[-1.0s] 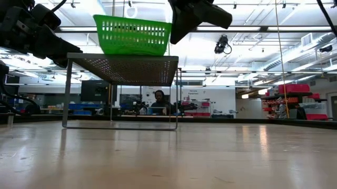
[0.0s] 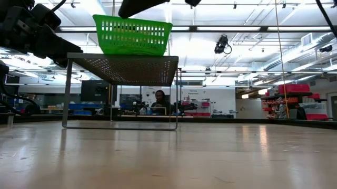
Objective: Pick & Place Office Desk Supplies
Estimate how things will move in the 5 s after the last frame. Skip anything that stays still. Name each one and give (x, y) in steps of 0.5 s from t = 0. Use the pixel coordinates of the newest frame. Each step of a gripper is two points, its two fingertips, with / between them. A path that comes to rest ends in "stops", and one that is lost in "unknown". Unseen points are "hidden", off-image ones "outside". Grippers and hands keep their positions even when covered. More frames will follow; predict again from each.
robot's left gripper: (83, 54)/(80, 51) (83, 54)/(80, 51) (83, 54)/(80, 51) (83, 54)/(80, 51) (83, 54)/(80, 51) (83, 54)/(80, 51) (81, 39)/(77, 35) (76, 29)/(72, 26) (84, 34)/(81, 32) (84, 36)/(82, 32) (68, 9)/(61, 3)
robot's right gripper: (123, 16)/(123, 16) (112, 36)/(112, 36) (111, 40)/(111, 40) (109, 38)/(109, 38) (109, 40)/(109, 40) (95, 16)/(94, 16) outside outside (314, 15)/(313, 16) (301, 33)/(300, 33) (296, 44)/(296, 44)

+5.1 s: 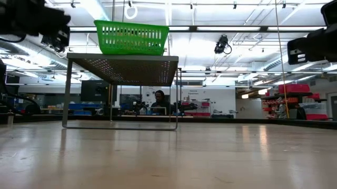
robot's left gripper: (71, 19)/(65, 14) (77, 37)/(71, 34) (80, 38)/(75, 34) (82, 39)/(77, 35) (84, 25)/(81, 22) (86, 31)/(83, 29) (83, 27)/(79, 24) stops
robot's right gripper: (297, 44)/(296, 44) (322, 34)/(321, 34) (275, 41)/(274, 41) (273, 48)/(273, 48) (255, 72)/(254, 72) stops

